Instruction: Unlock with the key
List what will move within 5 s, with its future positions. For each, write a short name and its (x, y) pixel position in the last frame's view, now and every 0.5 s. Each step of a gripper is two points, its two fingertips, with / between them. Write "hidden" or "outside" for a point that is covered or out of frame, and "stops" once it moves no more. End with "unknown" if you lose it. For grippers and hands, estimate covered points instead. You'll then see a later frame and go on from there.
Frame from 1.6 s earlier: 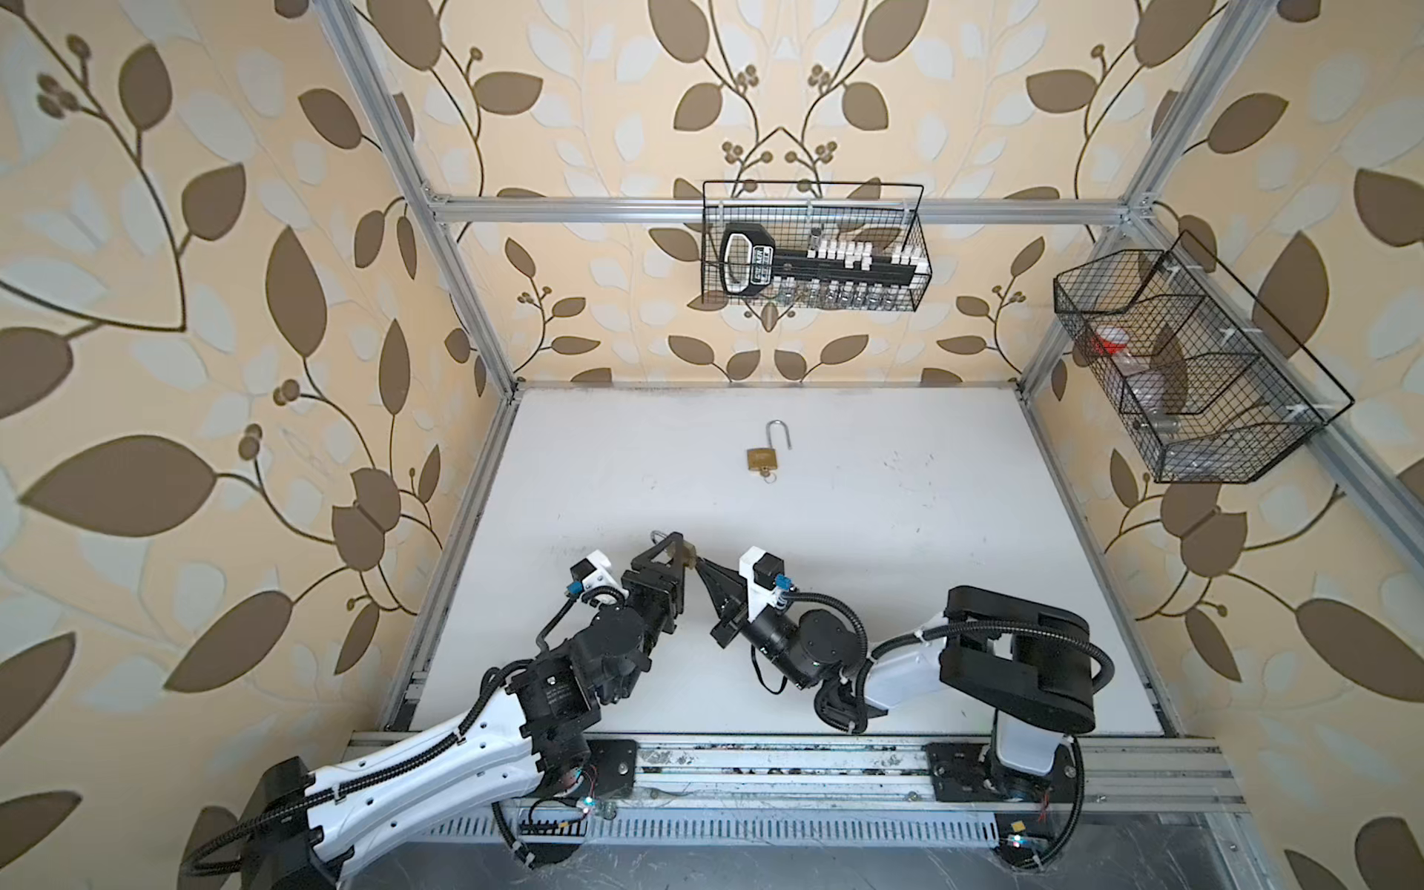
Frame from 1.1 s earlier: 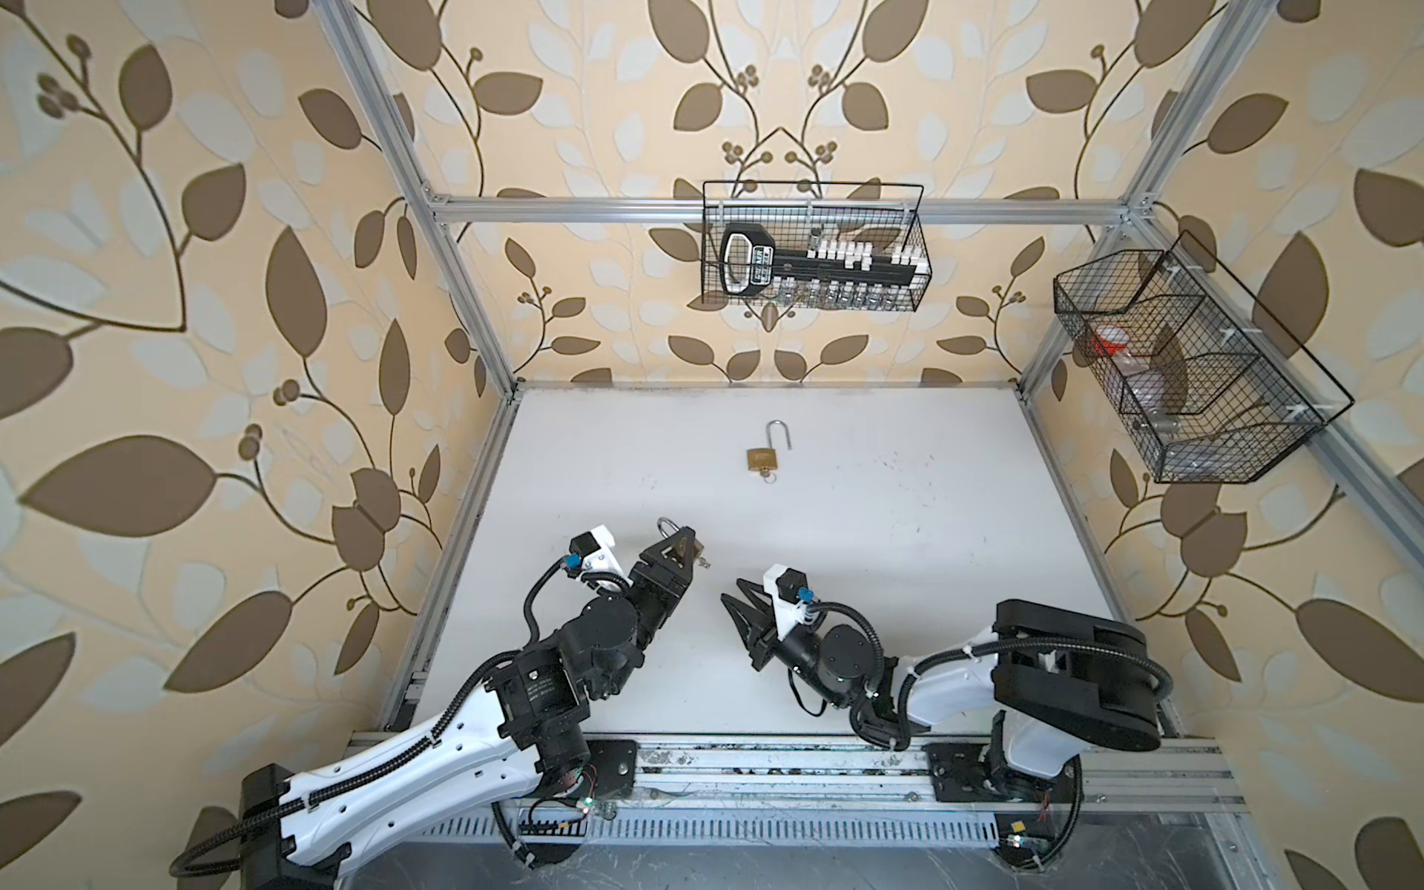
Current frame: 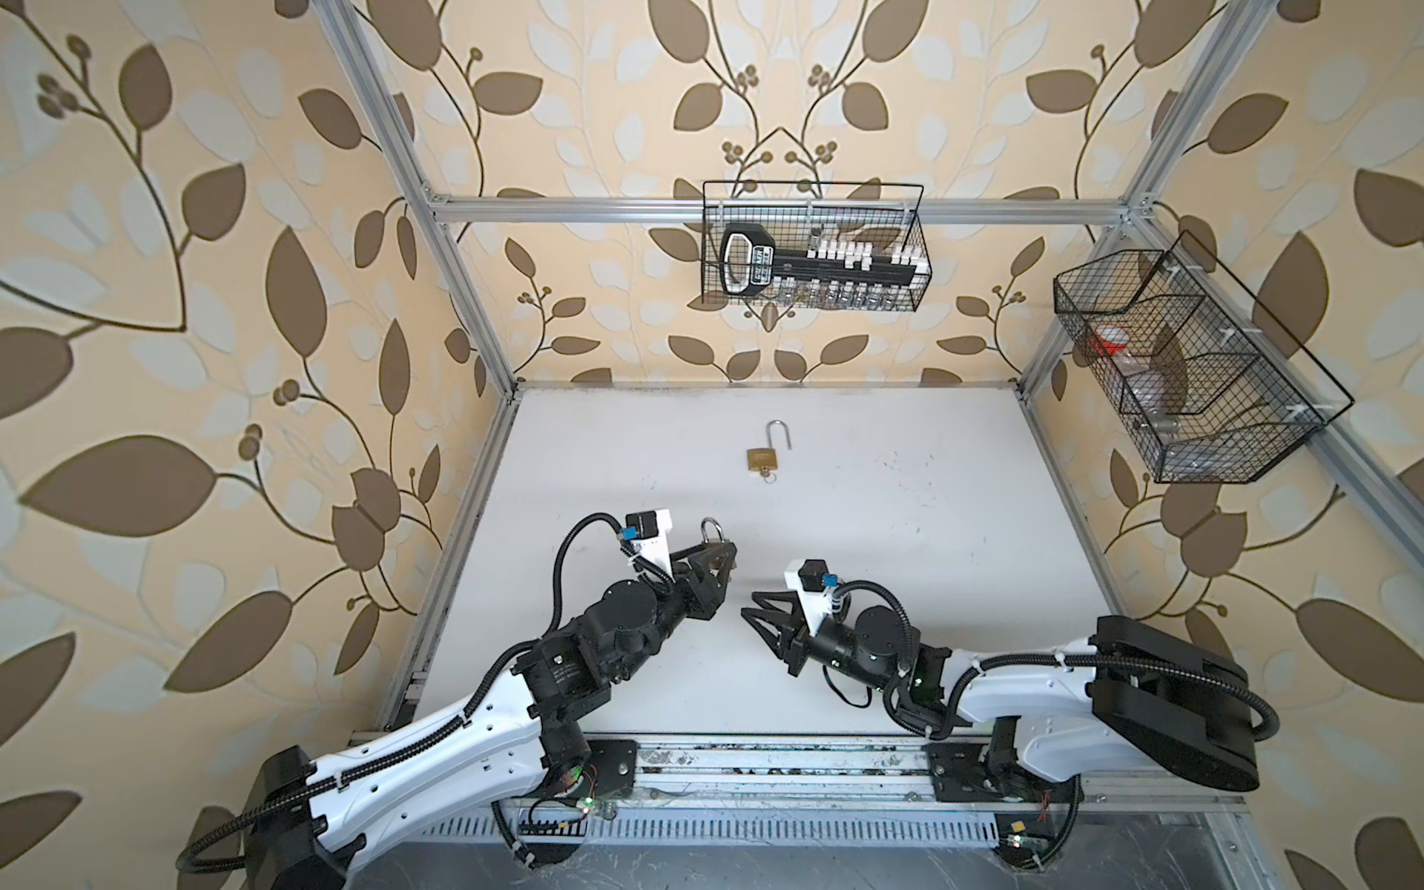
small brass padlock with key: (716, 547) (715, 553) (714, 559) (718, 568) (719, 570) (747, 555) (768, 567) (777, 574) (778, 571) (772, 559) (741, 526)
robot's left gripper: (710, 547)/(732, 547) (710, 556)/(732, 556) (707, 557)/(729, 558) (708, 566)/(733, 574) (712, 563)/(736, 572) (700, 558)/(737, 577) (732, 556)/(761, 590) (763, 557)/(778, 585) (780, 561)/(786, 576) (779, 559)/(783, 567) (737, 514)/(745, 516)
robot's right gripper: (743, 611)/(753, 597) (728, 595)/(737, 584) (731, 594)/(742, 581) (726, 541)/(738, 529) (716, 551)/(724, 544) (731, 544)/(732, 542) (758, 544)/(758, 542) (772, 554)/(773, 552) (773, 548)/(773, 547) (774, 547)/(778, 530) (773, 553)/(799, 530)

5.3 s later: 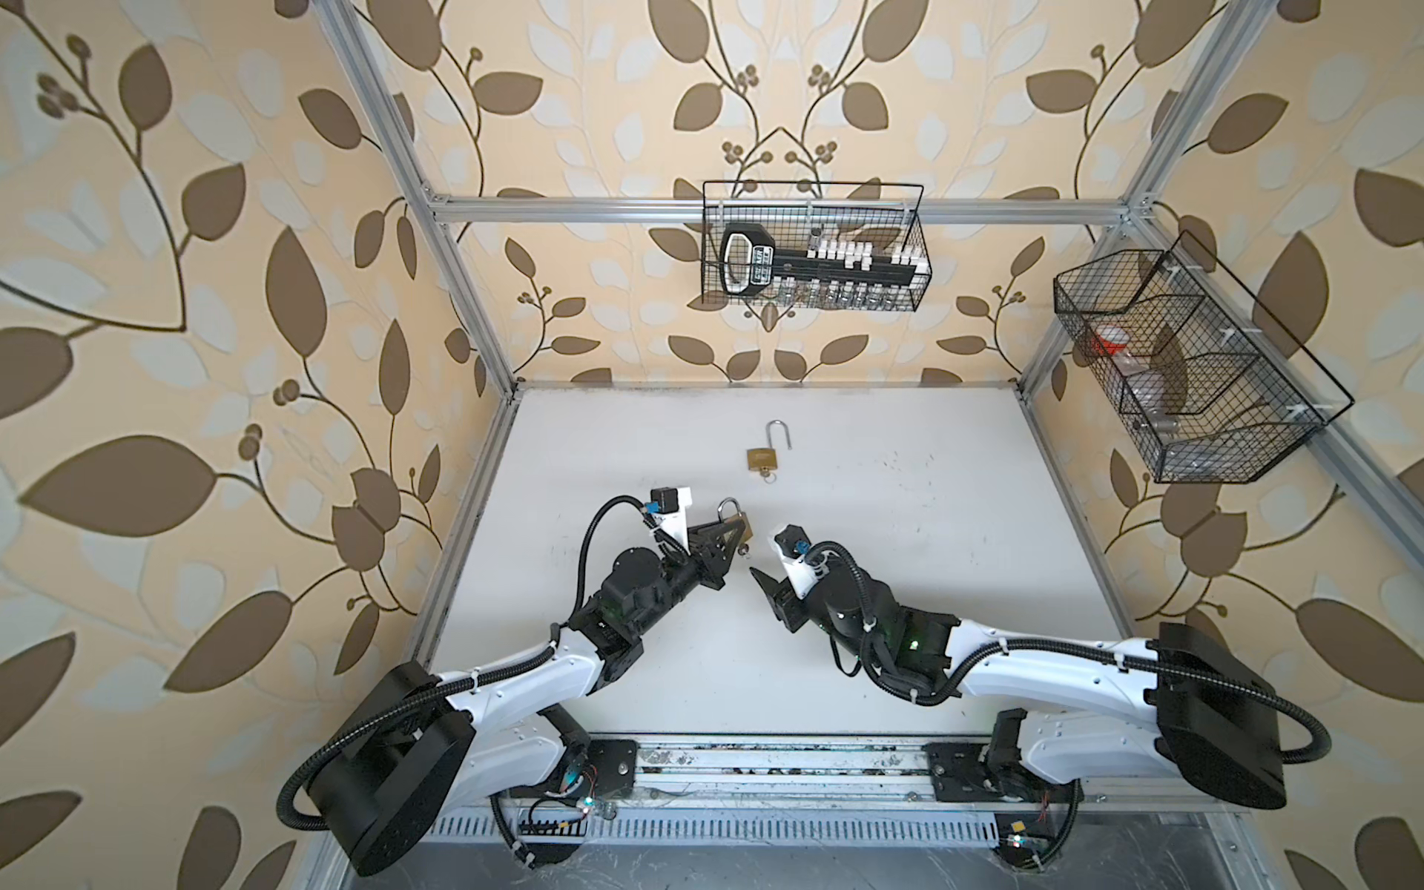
robot's right gripper: (753, 569)/(780, 546) (744, 572)/(770, 549) (747, 568)/(768, 549) (747, 560)/(760, 549) (750, 554)/(759, 547) (754, 554)/(761, 548) (760, 558)/(766, 552) (760, 557)/(773, 545) (728, 572)/(747, 554) (731, 560)/(744, 548) (734, 554)/(735, 553)

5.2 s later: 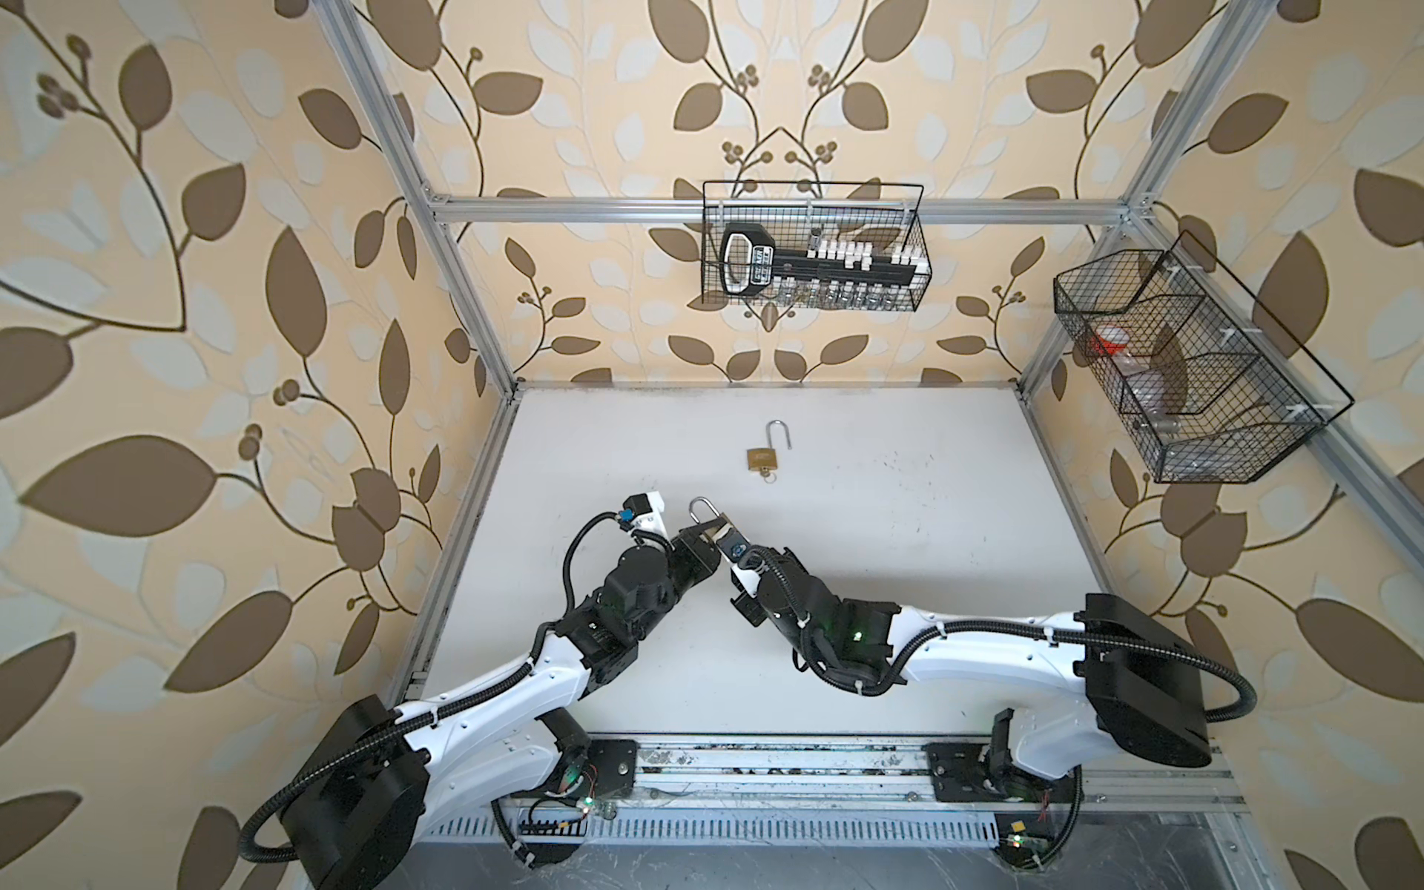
small brass padlock with key: (712, 523) (748, 541) (770, 576) (770, 576) (772, 573) (780, 569) (790, 565) (789, 559) (781, 552) (783, 570) (785, 587)
robot's left gripper: (717, 526)/(723, 522) (747, 541)/(755, 546) (773, 575)/(779, 583) (777, 573)/(782, 581) (778, 571)/(783, 579) (786, 564)/(793, 576) (790, 564)/(797, 576) (793, 565)/(798, 574) (781, 558)/(788, 565) (782, 584)/(786, 593) (781, 592)/(784, 601)
robot's right gripper: (731, 555)/(741, 545) (816, 513)/(836, 498) (776, 553)/(789, 532) (767, 558)/(776, 543) (771, 550)/(772, 548) (784, 547)/(785, 546) (793, 546)/(793, 544) (798, 542)/(799, 540) (810, 528)/(827, 514) (841, 503)/(856, 493) (819, 540)/(827, 516)

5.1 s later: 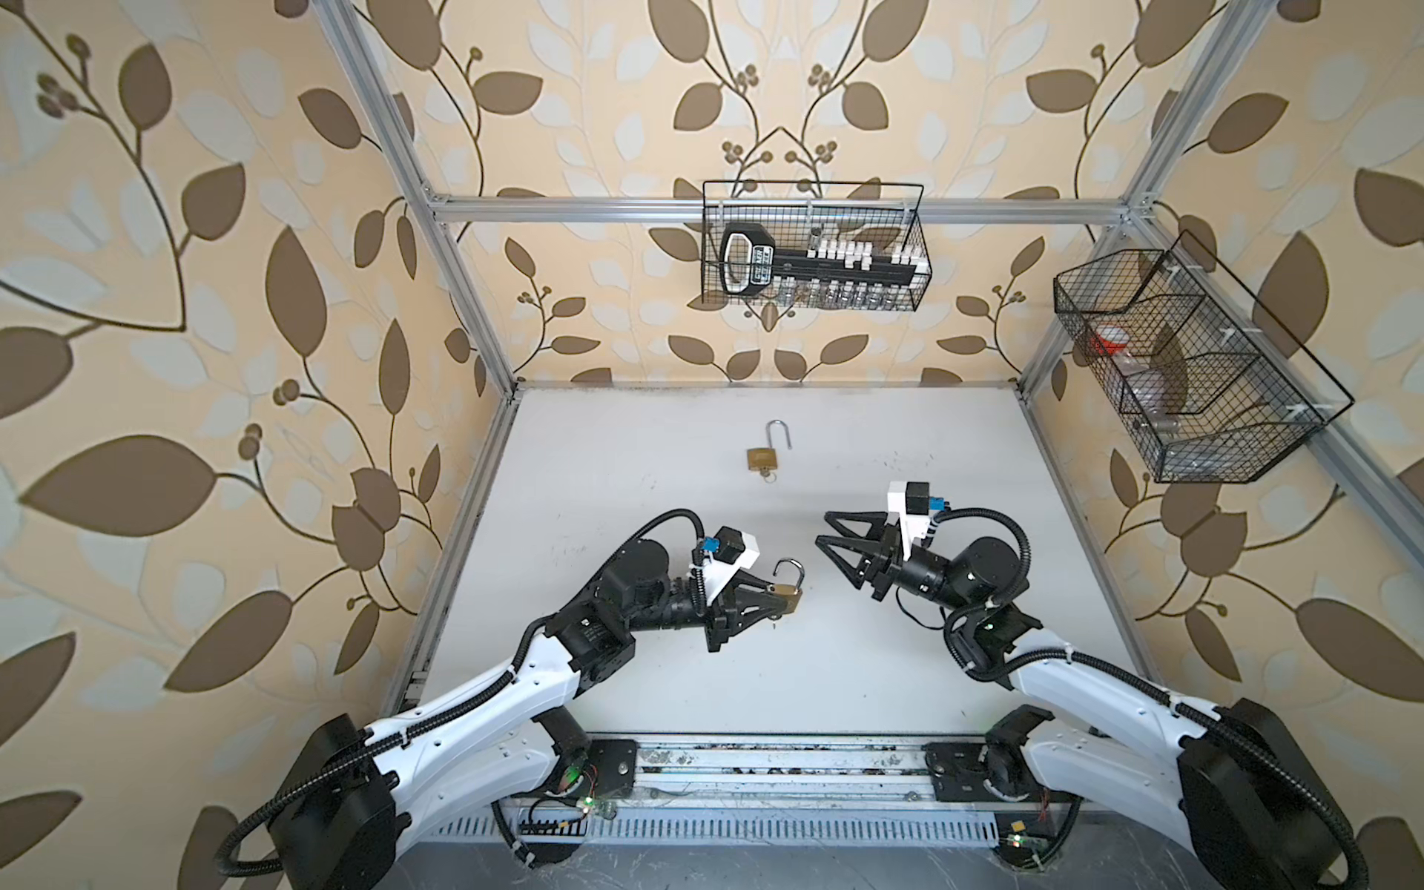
small brass padlock with key: (785, 590) (787, 590) (790, 595) (789, 590) (784, 573) (775, 568) (787, 588) (790, 593) (794, 589) (783, 564) (762, 545)
robot's left gripper: (781, 592)/(784, 602) (783, 591)/(786, 602) (786, 596)/(788, 606) (789, 604)/(791, 614) (781, 580)/(784, 589) (768, 571)/(773, 579) (782, 593)/(785, 602) (784, 597)/(786, 607) (788, 592)/(791, 601) (785, 571)/(791, 579) (752, 549)/(760, 555)
robot's right gripper: (818, 539)/(825, 519) (796, 562)/(800, 544) (787, 577)/(788, 557) (782, 583)/(782, 562) (788, 551)/(803, 533) (826, 521)/(847, 504) (802, 560)/(814, 532) (789, 575)/(800, 545) (789, 552)/(811, 530) (810, 538)/(843, 523) (811, 543)/(858, 517)

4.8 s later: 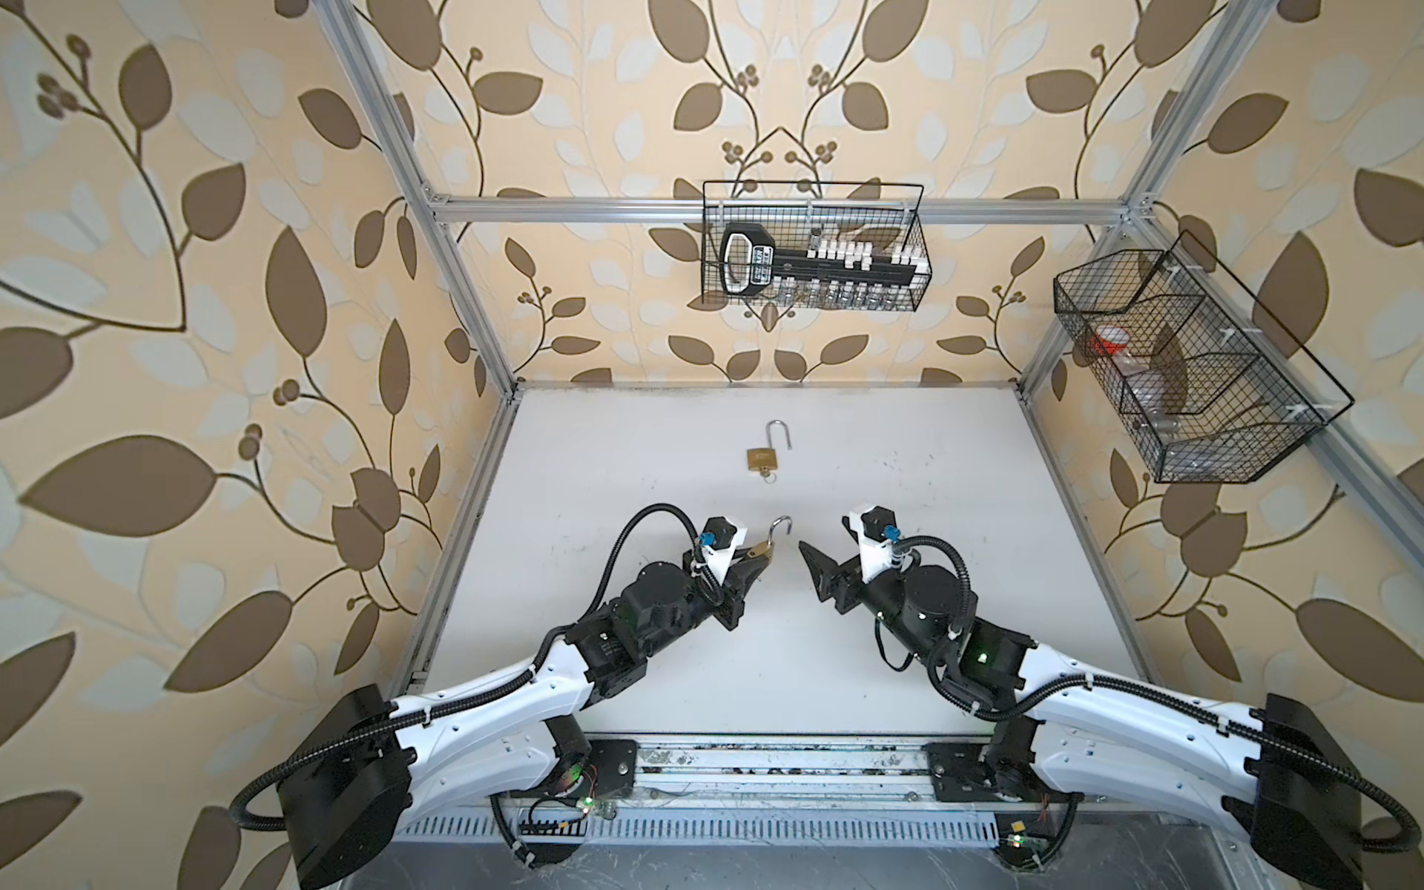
small brass padlock with key: (765, 545) (756, 545) (747, 515) (722, 451) (712, 441) (706, 448) stops
robot's left gripper: (758, 553)/(766, 560) (751, 553)/(759, 560) (749, 532)/(757, 537) (712, 444)/(719, 442) (724, 447)/(730, 444) (708, 454)/(714, 452) (699, 451)/(704, 449) (694, 454)/(704, 450) (686, 461)/(702, 456) (635, 454)/(676, 439) (551, 527)/(608, 510)
robot's right gripper: (802, 543)/(842, 521) (901, 513)/(953, 500) (858, 560)/(898, 528) (850, 560)/(888, 524) (839, 563)/(875, 527) (823, 571)/(858, 531) (822, 569)/(858, 529) (821, 568)/(857, 527) (820, 568)/(856, 527) (830, 557)/(870, 521) (890, 523)/(945, 510)

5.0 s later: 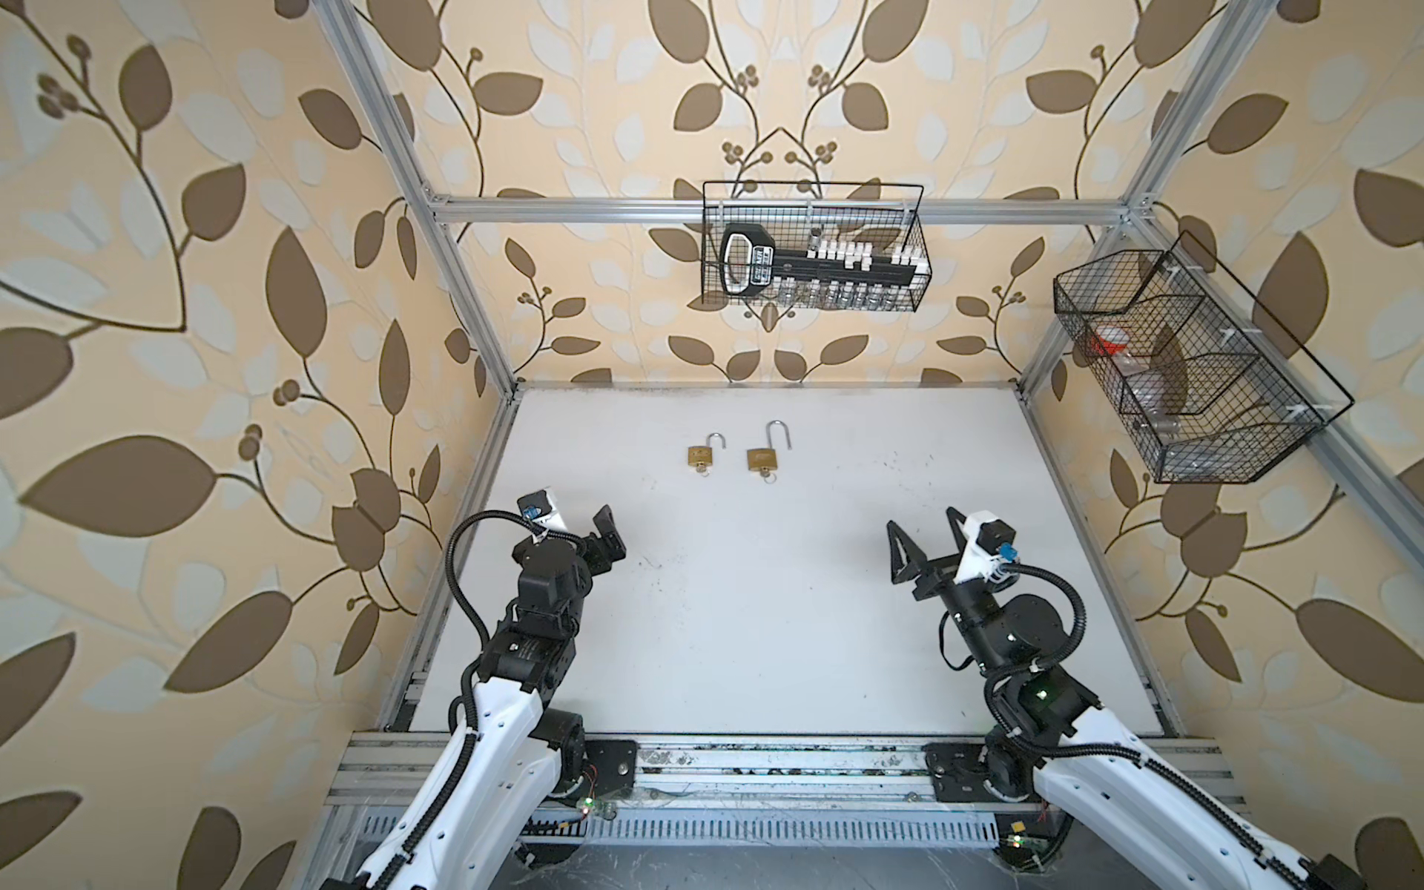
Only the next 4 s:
robot's left gripper: (551, 527)/(609, 509) (554, 552)/(610, 543) (561, 534)/(615, 527) (554, 530)/(609, 520) (555, 528)/(609, 519) (555, 529)/(609, 520) (556, 528)/(610, 520) (543, 529)/(596, 515) (546, 528)/(600, 515)
robot's right gripper: (890, 523)/(945, 510) (972, 527)/(1037, 546) (973, 523)/(1037, 541) (941, 528)/(1002, 535) (919, 522)/(976, 519) (923, 521)/(980, 520) (937, 524)/(995, 527) stops

